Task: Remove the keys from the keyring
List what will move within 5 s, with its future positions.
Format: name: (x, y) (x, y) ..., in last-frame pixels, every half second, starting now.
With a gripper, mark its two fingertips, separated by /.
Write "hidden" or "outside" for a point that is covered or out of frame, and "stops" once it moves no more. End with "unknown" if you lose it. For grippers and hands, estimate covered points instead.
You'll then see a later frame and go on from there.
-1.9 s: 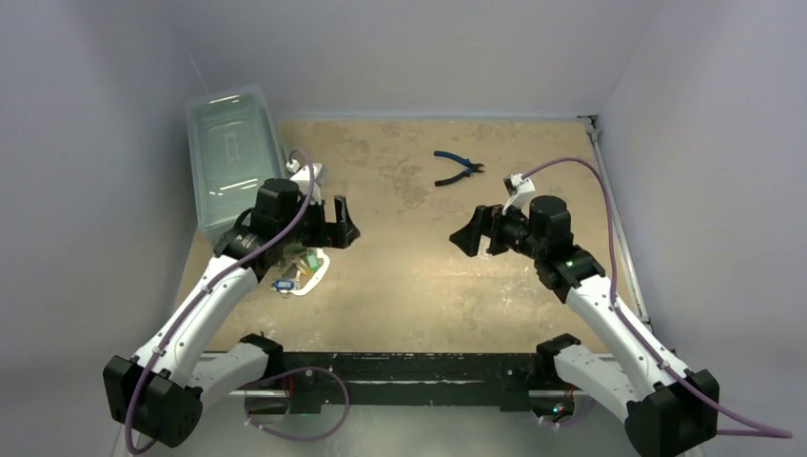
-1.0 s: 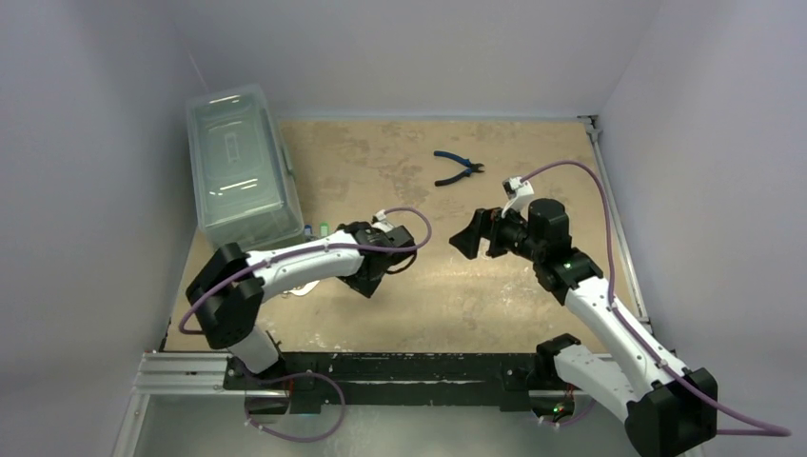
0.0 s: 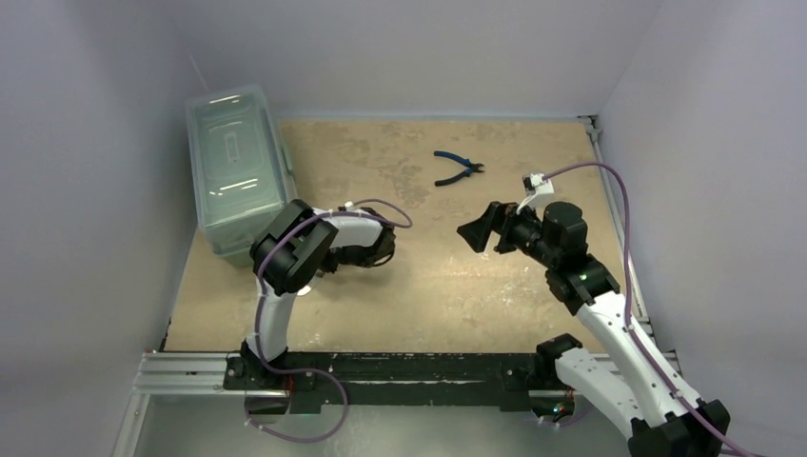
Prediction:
metal keyring plate with tagged keys: (301, 271) (306, 271) (315, 271) (336, 267) (395, 251) (395, 251) (395, 251) (395, 251) (396, 251) (402, 249) (407, 246)
robot's left gripper: (292, 259)/(293, 259) (299, 268)/(300, 269) (316, 271)/(317, 271) (359, 251)/(360, 252) (413, 233)/(422, 238) (397, 207)/(422, 217) (402, 225)/(418, 233) (390, 231)/(405, 237) (396, 241)/(407, 244) (402, 234)/(413, 236) (412, 230)/(418, 231)
robot's right gripper: (459, 227)/(488, 223) (460, 223)/(488, 219) (464, 221)/(494, 217) (471, 220)/(502, 216) (482, 214)/(515, 213) (468, 229)/(499, 230) (463, 241)/(492, 242) (462, 241)/(491, 242) stops

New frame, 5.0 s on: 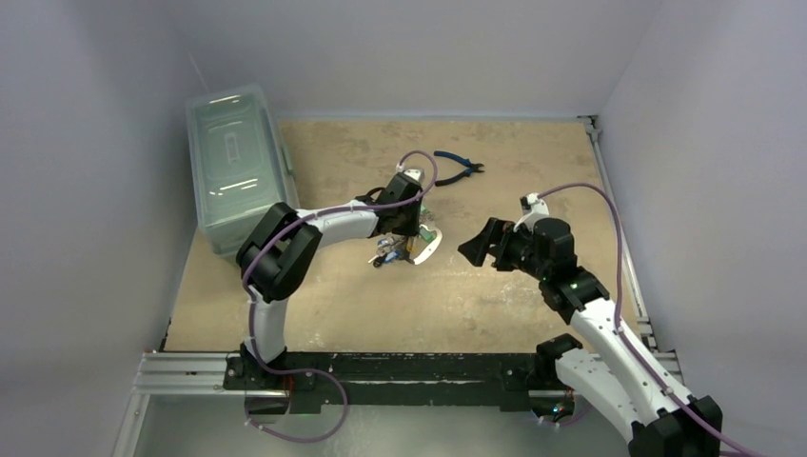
metal keyring plate with tagged keys: (407, 246) (414, 237) (420, 232) (425, 229) (419, 238) (418, 248) (419, 253) (425, 246) (427, 244) (433, 244) (441, 238)
robot's left gripper: (413, 230)/(417, 230) (420, 218)/(421, 218) (425, 206)/(427, 207) (430, 213)/(431, 214) (425, 222)/(426, 223) (424, 230)/(425, 231) (425, 235)/(426, 236) (423, 227)/(424, 228) (429, 223)/(430, 224) (417, 227)/(422, 233) (372, 206)/(402, 233)
robot's right gripper: (460, 246)/(487, 249) (454, 250)/(479, 252) (450, 252)/(467, 243) (449, 252)/(469, 237) (451, 256)/(470, 235) (447, 258)/(464, 234) (442, 258)/(455, 230) (440, 264)/(444, 244) (437, 266)/(443, 246) (445, 248)/(445, 247) (450, 237)/(451, 237)

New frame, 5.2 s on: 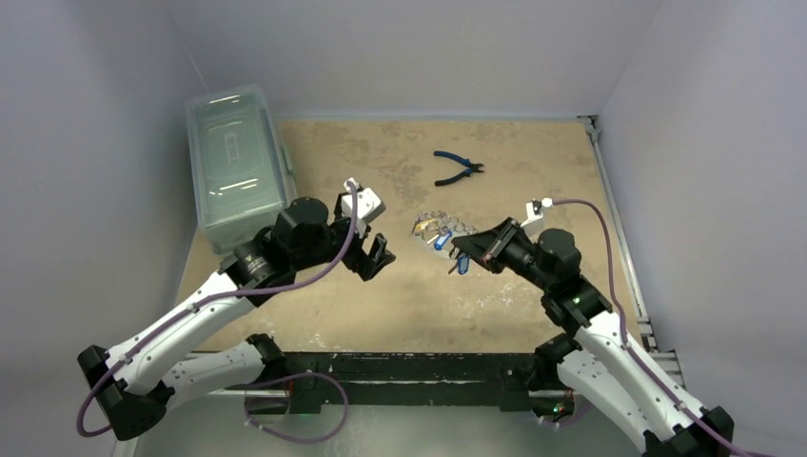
metal keyring plate with tagged keys: (444, 235) (436, 243) (427, 250) (424, 254) (420, 259) (407, 246) (396, 248) (403, 272) (414, 285) (415, 282) (418, 276)
robot's left gripper: (373, 229)/(394, 256) (384, 244)/(394, 277) (408, 265)/(410, 282) (402, 255)/(404, 268) (412, 261)/(413, 264) (390, 241)/(390, 242) (398, 238)/(399, 239) (408, 267)/(408, 269) (416, 274)/(416, 275) (419, 266)/(419, 268) (416, 258)/(417, 264)
robot's right gripper: (454, 240)/(455, 241) (448, 242)/(448, 243) (441, 246)/(441, 248) (442, 249)/(442, 251) (437, 256)/(437, 258) (448, 212)/(456, 230) (459, 228)/(482, 209) (442, 269)/(454, 237) (433, 278)/(439, 248) (429, 286)/(434, 255) (427, 270)/(427, 270)

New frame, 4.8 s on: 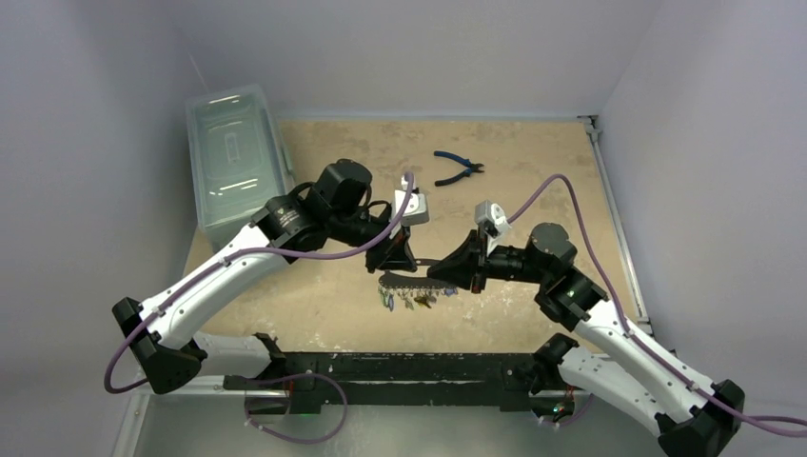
metal keyring plate with tagged keys: (416, 280) (422, 266) (427, 265) (427, 270) (425, 269) (426, 263) stops
robot's left gripper: (418, 266)/(418, 267) (374, 201)/(398, 237) (360, 234)/(383, 267) (369, 245)/(383, 281) (382, 260)/(387, 276) (378, 266)/(379, 267) (375, 268)/(376, 270) (377, 268)/(377, 270) (382, 272)/(383, 274) (386, 269)/(386, 271) (377, 254)/(378, 256)
robot's right gripper: (427, 272)/(427, 271) (433, 262)/(434, 261) (439, 255)/(439, 254) (439, 263)/(439, 262) (441, 262)/(441, 262) (442, 258)/(442, 257) stops

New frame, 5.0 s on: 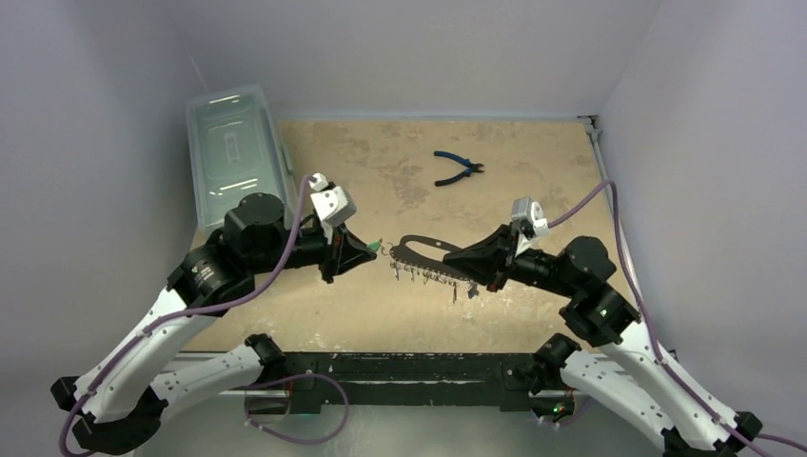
metal keyring plate with tagged keys: (430, 261) (368, 268) (415, 288) (381, 281) (405, 307) (405, 297) (392, 306) (408, 317) (399, 302) (390, 307) (404, 309)
robot's left gripper: (375, 252)/(376, 253) (374, 252)/(375, 254) (380, 264)/(381, 265) (386, 270)/(386, 272) (389, 279)/(389, 281) (392, 283)/(392, 285) stops
robot's right gripper: (445, 256)/(445, 255) (442, 274)/(448, 254) (433, 277)/(439, 254) (428, 282)/(431, 257) (423, 289)/(424, 257) (407, 303)/(404, 274) (397, 305)/(394, 282) (399, 295)/(398, 279) (400, 294)/(400, 279) (397, 300)/(397, 277) (396, 307)/(393, 284)

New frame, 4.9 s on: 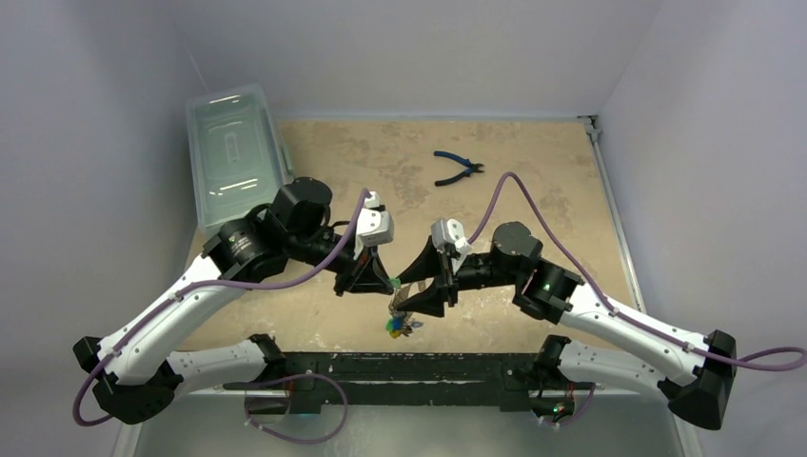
robot's left gripper: (394, 289)/(394, 291) (393, 287)/(393, 289) (391, 286)/(391, 288) (377, 280)/(377, 286) (376, 272)/(379, 297) (385, 275)/(386, 295) (388, 278)/(388, 299) (401, 291)/(396, 317) (390, 302)/(388, 311) (389, 297)/(388, 300) (389, 288)/(389, 290)
robot's right gripper: (396, 307)/(394, 282) (396, 302)/(395, 291) (396, 293)/(396, 292) (403, 292)/(403, 291) (403, 292)/(403, 291) (401, 290)/(401, 290) (400, 288)/(400, 287) (398, 298)/(398, 297) (402, 297)/(402, 297) (405, 293)/(405, 292) (406, 284)/(406, 284)

